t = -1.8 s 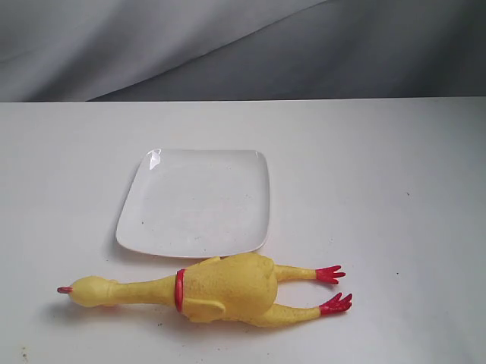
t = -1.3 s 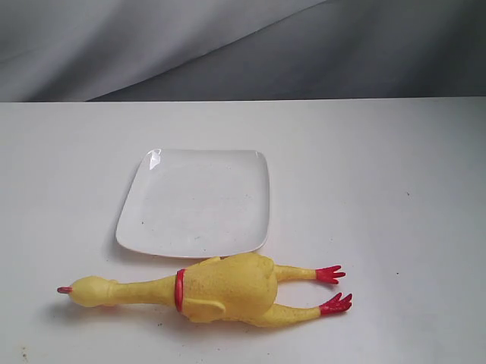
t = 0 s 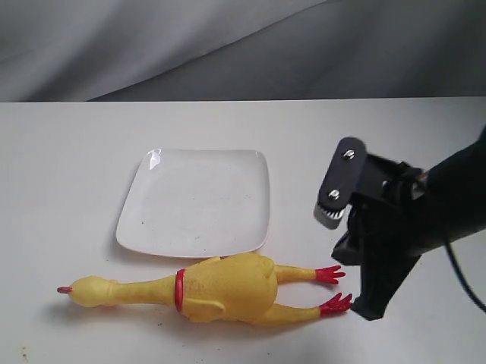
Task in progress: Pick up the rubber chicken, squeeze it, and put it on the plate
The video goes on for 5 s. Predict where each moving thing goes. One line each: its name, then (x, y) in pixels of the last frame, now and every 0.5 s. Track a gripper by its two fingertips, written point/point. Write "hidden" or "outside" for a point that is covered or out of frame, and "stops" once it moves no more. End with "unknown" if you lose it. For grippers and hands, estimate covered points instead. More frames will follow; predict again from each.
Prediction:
yellow rubber chicken: (216, 292) (219, 286) (227, 267) (252, 207) (256, 217) (255, 221) (254, 224) (252, 227) (253, 241) (257, 244) (257, 246)
robot's left gripper: outside outside outside outside outside outside outside (118, 160)/(127, 271) (208, 157)/(217, 255) (252, 210)/(257, 292) (251, 226)/(254, 269)
robot's right gripper: (341, 257)/(341, 256) (272, 332)/(285, 289) (276, 320)/(281, 304) (332, 253)/(337, 238) (326, 262)/(330, 249) (321, 264)/(325, 252) (321, 265)/(325, 254) (316, 267)/(320, 256) (318, 281)/(322, 271) stops

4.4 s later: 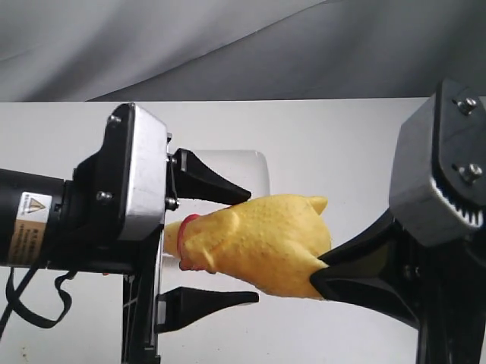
yellow rubber chicken: (257, 244) (257, 245) (257, 248) (258, 252) (258, 253) (257, 250) (258, 250) (258, 250) (258, 249) (255, 241) (245, 211)
robot's left gripper: (251, 203)/(256, 299) (251, 225)/(254, 270) (253, 210)/(260, 311) (254, 233)/(258, 282) (256, 243)/(259, 282) (249, 225)/(258, 280) (252, 239)/(257, 274) (244, 201)/(267, 311) (253, 244)/(258, 280) (255, 223)/(265, 324) (111, 8)/(188, 94)
robot's right gripper: (317, 283)/(321, 272) (316, 283)/(319, 272) (316, 283)/(319, 273) (317, 287)/(320, 277) (319, 290)/(322, 280) (318, 285)/(321, 276) (319, 286)/(322, 277) (319, 286)/(322, 277) (321, 291)/(324, 281) (319, 288)/(322, 278) (298, 188)/(302, 180)

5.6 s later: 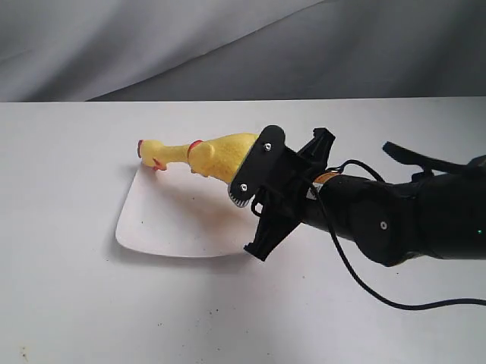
yellow rubber chicken: (229, 162) (223, 165) (217, 182) (214, 189) stops
robot's right gripper: (253, 185)/(256, 180) (242, 162)/(245, 157) (240, 201)/(244, 196) (255, 127)/(270, 105) (385, 14)/(385, 14) outside outside outside outside outside outside

